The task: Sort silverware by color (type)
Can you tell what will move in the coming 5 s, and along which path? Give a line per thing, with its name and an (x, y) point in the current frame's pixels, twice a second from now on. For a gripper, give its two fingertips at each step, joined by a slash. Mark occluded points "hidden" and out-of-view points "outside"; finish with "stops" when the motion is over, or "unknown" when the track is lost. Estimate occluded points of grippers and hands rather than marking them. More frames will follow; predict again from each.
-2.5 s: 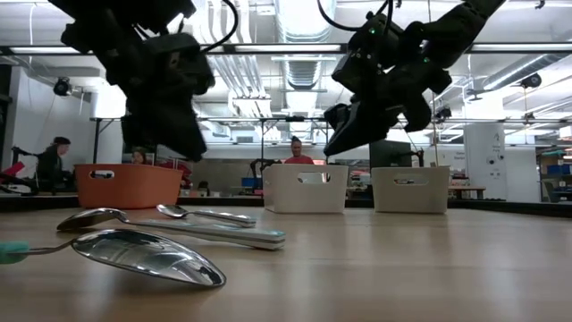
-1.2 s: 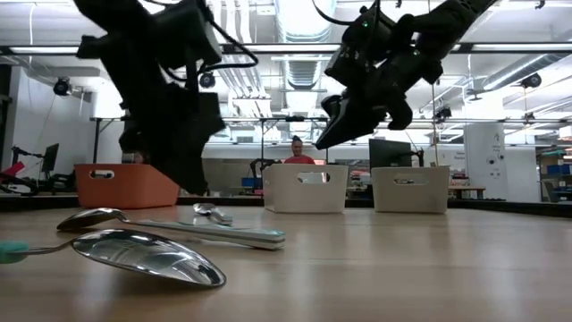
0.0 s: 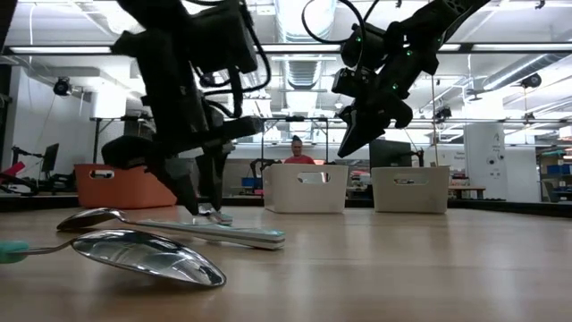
small silver spoon with patterned handle: (214, 215) (209, 214) (181, 213) (179, 213) (176, 213) (171, 212) (164, 187) (156, 141) (151, 127) (144, 133) (137, 138)
robot's left gripper: (195, 210)/(212, 207) (190, 207)/(214, 206) (150, 199)/(173, 203) (166, 193)/(188, 196) (169, 207)/(186, 209) (174, 209)/(175, 210) (181, 193)/(181, 193) (169, 134)/(169, 134) (155, 133)/(155, 133) (150, 138)/(150, 138) (145, 138)/(145, 138)
robot's right gripper: (340, 156)/(340, 156) (341, 156)/(341, 156) (341, 157)/(341, 157) (341, 157)/(341, 157) (341, 157)/(341, 157) (341, 157)/(341, 157) (341, 157)/(341, 157) (341, 157)/(341, 157) (343, 158)/(343, 158) (348, 163)/(348, 163) (320, 133)/(320, 133)

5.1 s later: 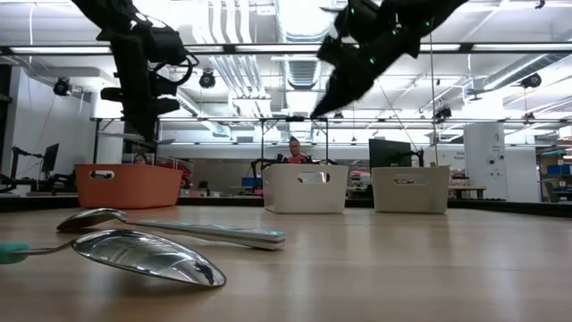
small silver spoon with patterned handle: (136, 140) (135, 158) hidden hidden hidden hidden hidden hidden hidden hidden hidden
robot's left gripper: (148, 139)/(148, 139) (149, 162)/(149, 162) (140, 185)/(140, 185) (138, 193)/(138, 193) (137, 192)/(140, 193) (143, 175)/(146, 176) (168, 148)/(170, 148) (187, 133)/(189, 133) (194, 116)/(194, 114) (165, 78)/(162, 73) (95, 18)/(85, 6)
robot's right gripper: (312, 120)/(312, 120) (309, 101)/(309, 101) (319, 108)/(319, 108) (319, 109)/(319, 109) (320, 109)/(320, 109) (319, 109)/(319, 109) (319, 109)/(319, 109) (315, 106)/(315, 106) (302, 92)/(302, 92) (296, 53)/(296, 53) (279, 54)/(279, 54)

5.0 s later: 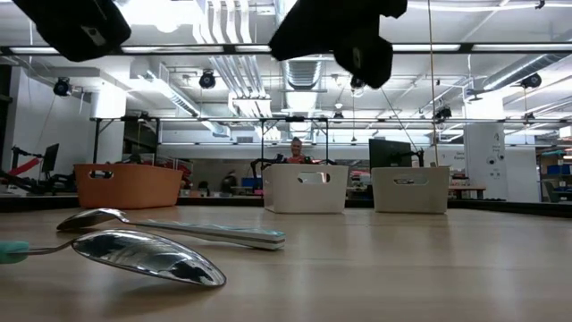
large spoon with teal and white patterned handle: (171, 228) (171, 228) (171, 228) (171, 228) (171, 227) (171, 226) (172, 226) (176, 225) (190, 206) (254, 119) (278, 61)
robot's left gripper: (95, 18)/(85, 6) outside outside outside outside outside outside outside outside outside outside
robot's right gripper: (279, 54)/(279, 54) (205, 130)/(205, 130) (190, 174)/(195, 175) (178, 233)/(202, 227) (183, 193)/(202, 192) (148, 160)/(170, 164) (156, 173)/(177, 175) (162, 251)/(184, 243) (175, 256)/(177, 255) (243, 134)/(244, 134) outside

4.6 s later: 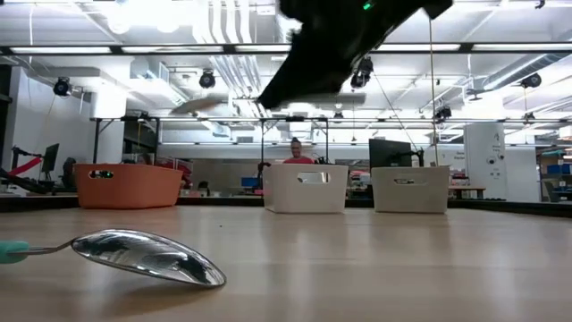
large spoon with teal and white patterned handle: (266, 102) hidden hidden hidden hidden hidden (245, 3) (206, 9) (182, 18) (150, 60) (139, 106)
robot's left gripper: outside outside outside outside outside outside outside outside outside (162, 47)/(162, 46) (156, 92)/(156, 92)
robot's right gripper: (260, 111)/(261, 112) outside outside outside outside outside outside outside (183, 55)/(179, 78) (208, 134)/(210, 152) (188, 64)/(191, 79)

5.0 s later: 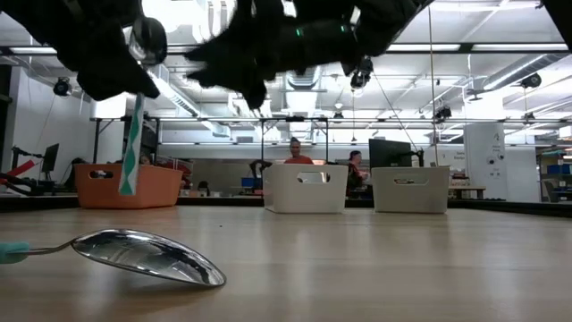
large spoon with teal and white patterned handle: (139, 106) (160, 101) (177, 95) (195, 89) (224, 89) (230, 89) (231, 91) (231, 87) (228, 80) (187, 91) (139, 119)
robot's left gripper: (156, 92)/(156, 92) (177, 88)/(176, 88) (202, 72)/(202, 72) (195, 72)/(195, 64) (197, 66)/(200, 61) (226, 64)/(235, 61) (233, 85)/(244, 84) (238, 87)/(241, 87) (237, 75)/(238, 75) (197, 83)/(197, 83) (143, 122)/(143, 122)
robot's right gripper: (188, 64)/(191, 79) (171, 23)/(175, 39) (170, 23)/(170, 25) (184, 35)/(184, 35) (241, 47)/(241, 47) (248, 47)/(249, 48) (251, 50)/(251, 50) (250, 50)/(251, 50) (248, 49)/(254, 55) (264, 48)/(275, 55) (279, 54)/(289, 60)

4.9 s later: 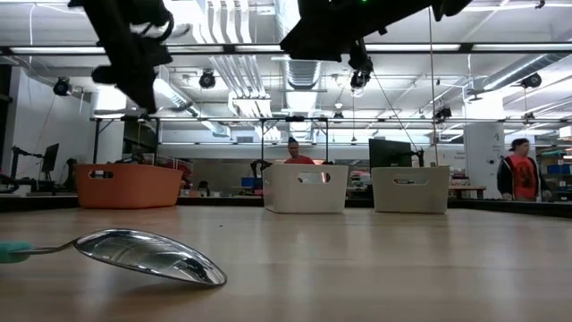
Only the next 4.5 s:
large spoon with teal and white patterned handle: (144, 115) (126, 136) (128, 152) hidden hidden hidden hidden hidden hidden hidden
robot's left gripper: (151, 112)/(151, 112) (133, 137)/(133, 137) (132, 159)/(133, 159) (138, 180)/(139, 181) (131, 184)/(133, 185) (134, 180)/(138, 182) (147, 152)/(152, 154) (162, 130)/(166, 127) (117, 94)/(97, 79) (84, 141)/(51, 133)
robot's right gripper: (280, 50)/(290, 56) (280, 60)/(289, 65) (278, 59)/(286, 65) (275, 53)/(283, 60) (275, 49)/(282, 57) (276, 53)/(284, 61) (277, 55)/(285, 64) stops

